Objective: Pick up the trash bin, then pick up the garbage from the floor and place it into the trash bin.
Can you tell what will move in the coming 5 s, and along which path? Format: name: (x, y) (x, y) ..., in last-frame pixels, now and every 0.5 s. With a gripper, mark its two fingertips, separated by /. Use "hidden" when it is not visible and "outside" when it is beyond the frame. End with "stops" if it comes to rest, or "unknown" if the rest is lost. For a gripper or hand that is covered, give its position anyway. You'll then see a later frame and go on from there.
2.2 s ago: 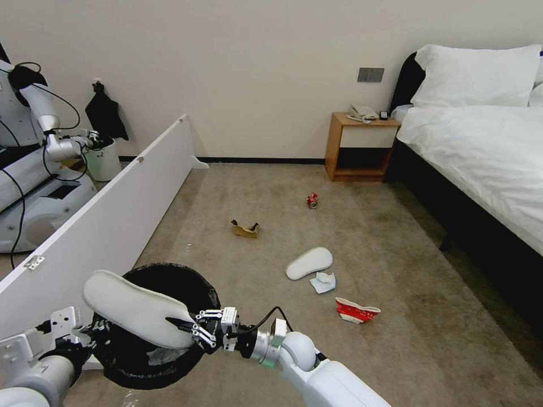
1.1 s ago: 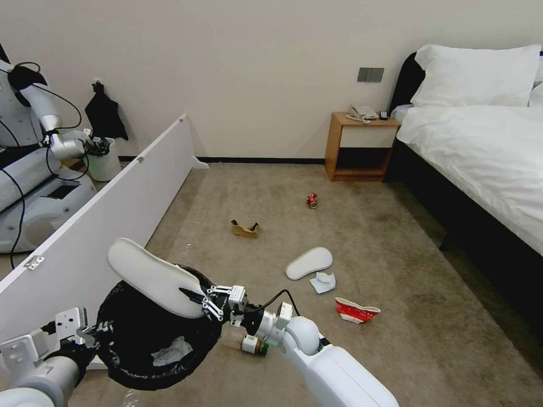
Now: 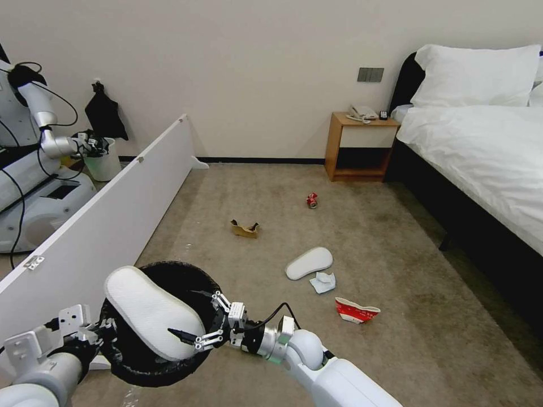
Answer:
trash bin with black liner: (161, 324) (160, 324) (159, 327) (153, 324) (143, 323) (133, 324) stops
white slipper: (154, 313) (153, 313) (152, 316) (145, 314) (135, 312) (125, 313) (127, 311) stops
clear bottle with green cap: (244, 343) (244, 343) (244, 343) (244, 343) (243, 355) (242, 374) (238, 404) (239, 403) (240, 401) (240, 397) (241, 393)
crushed red paper cup: (356, 311) (356, 311) (356, 311) (356, 311) (359, 321) (364, 337) (372, 367) (372, 364) (371, 362) (369, 356) (368, 351)
robot's left gripper: (114, 315)/(116, 315) (113, 316)/(114, 316) (108, 319)/(109, 319) (108, 317)/(109, 316) (86, 318)/(87, 318) (84, 319)/(85, 319) (86, 318)/(87, 318) stops
robot's right gripper: (190, 294)/(172, 333) (193, 285)/(174, 325) (264, 240)/(242, 261) (362, 250)/(333, 258) (400, 302)/(366, 310) (399, 307)/(366, 315) (396, 308)/(362, 317) (380, 335)/(348, 351) stops

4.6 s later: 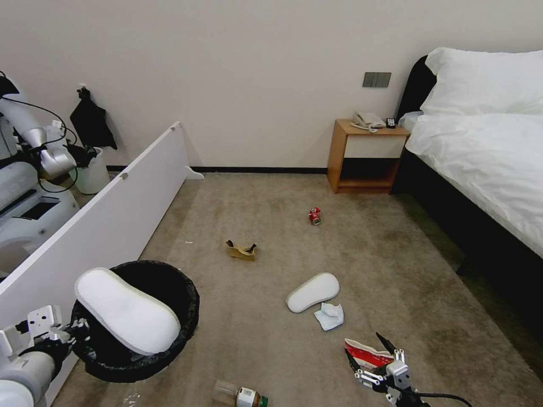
trash bin with black liner: (135, 321) (136, 321) (136, 321) (135, 323) (118, 326) (115, 324) stops
white slipper: (128, 310) (128, 309) (129, 309) (127, 312) (109, 315) (107, 313) stops
clear bottle with green cap: (240, 396) (241, 392) (242, 371) stops
crushed red paper cup: (368, 355) (367, 350) (363, 334) stops
robot's left gripper: (86, 317)/(87, 316) (87, 316)/(88, 315) (87, 316)/(88, 315) (85, 318)/(86, 318) (65, 322)/(66, 322) (61, 321)/(62, 320) stops
robot's right gripper: (379, 337)/(347, 352) (378, 337)/(347, 353) (378, 336)/(347, 352) (359, 326)/(331, 342) (297, 329)/(274, 350) (297, 345)/(273, 365) (288, 347)/(263, 365) (270, 353)/(247, 375) (260, 355)/(239, 379) (263, 350)/(242, 374) (260, 352)/(239, 374)

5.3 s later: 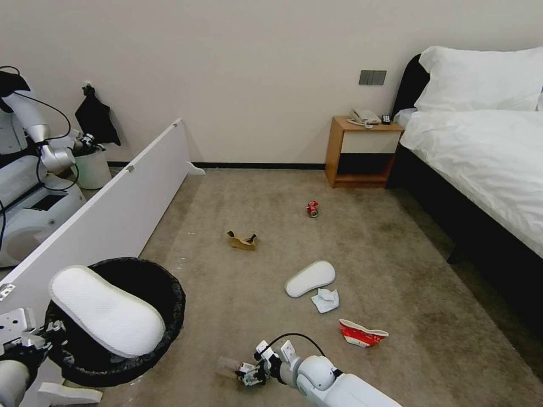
trash bin with black liner: (115, 322) (115, 324) (115, 324) (115, 322) (119, 322) (138, 321) (159, 322) (162, 326) (162, 326) (159, 323) (157, 322)
white slipper: (107, 310) (107, 312) (107, 312) (108, 311) (110, 310) (129, 311) (151, 313) (155, 317) (155, 317) (153, 315) (151, 315)
clear bottle with green cap: (242, 371) (242, 370) (242, 371) (243, 364) (243, 363) (268, 306) (297, 223) (253, 195) (154, 220) (149, 266) (155, 284)
robot's left gripper: (61, 318)/(62, 317) (60, 319)/(61, 319) (61, 319)/(62, 319) (61, 318)/(62, 317) (65, 317)/(66, 317) (87, 319)/(88, 318) (113, 311)/(114, 310) (115, 316)/(116, 315) (114, 315)/(116, 315) (112, 312)/(113, 312) (110, 313)/(111, 312)
robot's right gripper: (258, 352)/(237, 374) (255, 356)/(234, 378) (258, 359)/(239, 382) (254, 363)/(242, 377) (252, 366)/(244, 375) (262, 312)/(253, 320) (316, 230)/(305, 236) (248, 195)/(236, 204) (160, 231)/(146, 244) (154, 276)/(141, 290) (163, 293)/(152, 307)

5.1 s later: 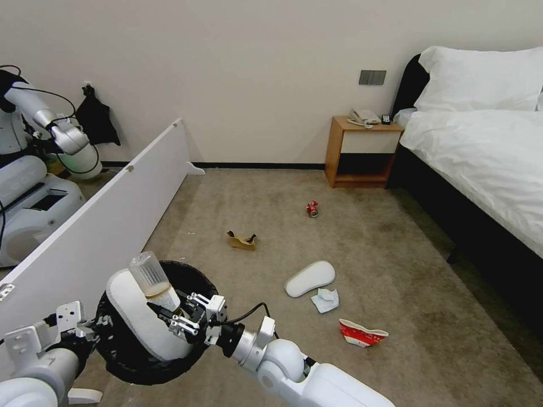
white slipper: (151, 315) (150, 314) (151, 316) (152, 317) (152, 316) (152, 315) (149, 320) (147, 328) stops
clear bottle with green cap: (157, 287) (160, 287) (171, 321) (181, 329) (184, 329) (182, 332) (178, 337) (177, 345) stops
crushed red paper cup: (363, 334) (363, 334) (363, 334) (363, 334) hidden hidden (363, 334) (363, 335) (365, 343) (368, 353) (371, 363)
robot's left gripper: (110, 313)/(111, 312) (110, 312)/(111, 312) (110, 311)/(111, 311) (110, 310)/(111, 310) (109, 310)/(111, 310) (107, 310)/(108, 310) (108, 314)/(109, 313) (102, 324)/(103, 323) stops
robot's right gripper: (164, 294)/(152, 308) (168, 294)/(156, 307) (177, 297)/(156, 321) (181, 292)/(153, 325) (211, 243)/(181, 264) (349, 244)/(320, 245) (420, 302)/(382, 302) (438, 327)/(396, 327) (432, 329)/(391, 329) stops

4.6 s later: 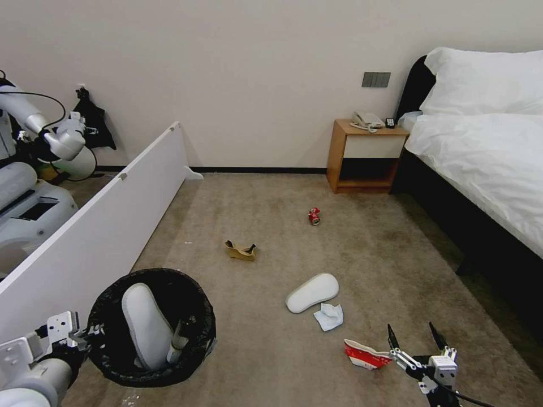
crushed red paper cup: (368, 355) (372, 365) (375, 375) (379, 385) (381, 393) (381, 393) (381, 393) (380, 392) (379, 391) (382, 381) (377, 353)
robot's right gripper: (431, 328)/(390, 329) (430, 329)/(389, 330) (429, 330)/(388, 330) (429, 329)/(388, 330) (431, 367)/(393, 375) (435, 386)/outside (410, 370)/(388, 395) (380, 373)/(360, 398) (378, 375)/(366, 391) (382, 379)/(380, 381) (386, 354)/(386, 354)

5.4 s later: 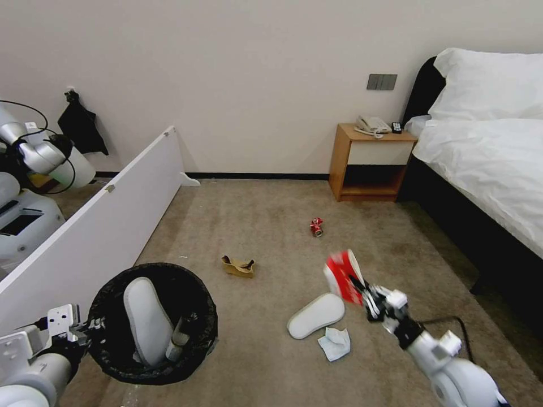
trash bin with black liner: (153, 324) (153, 324) (153, 324) (154, 324) (158, 325) (163, 326) (163, 329) (161, 328) (156, 326) (153, 325) (148, 332)
white slipper: (148, 321) (148, 321) (148, 321) (148, 321) (151, 322) (155, 323) (154, 324) (152, 325) (148, 323) (144, 323) (138, 330)
crushed red paper cup: (345, 278) (279, 279) (212, 280) (161, 285) (171, 304) (180, 323) (181, 329) (179, 330) (175, 328) (172, 328) (166, 333)
robot's left gripper: (102, 316)/(103, 315) (102, 320)/(103, 320) (102, 318)/(103, 317) (102, 312)/(103, 312) (106, 313)/(107, 313) (113, 315)/(114, 314) (113, 318)/(114, 318) (110, 320)/(111, 319) (105, 318)/(106, 318) (104, 316)/(105, 315) (96, 328)/(97, 327)
robot's right gripper: (347, 272)/(347, 272) (232, 225)/(232, 225) (151, 247)/(151, 247) (173, 286)/(173, 286) (184, 294)/(179, 299) (185, 290)/(164, 311) (198, 258)/(167, 285) (293, 206)/(264, 216) (340, 233)/(309, 237) (360, 263)/(328, 267) (384, 320)/(348, 323)

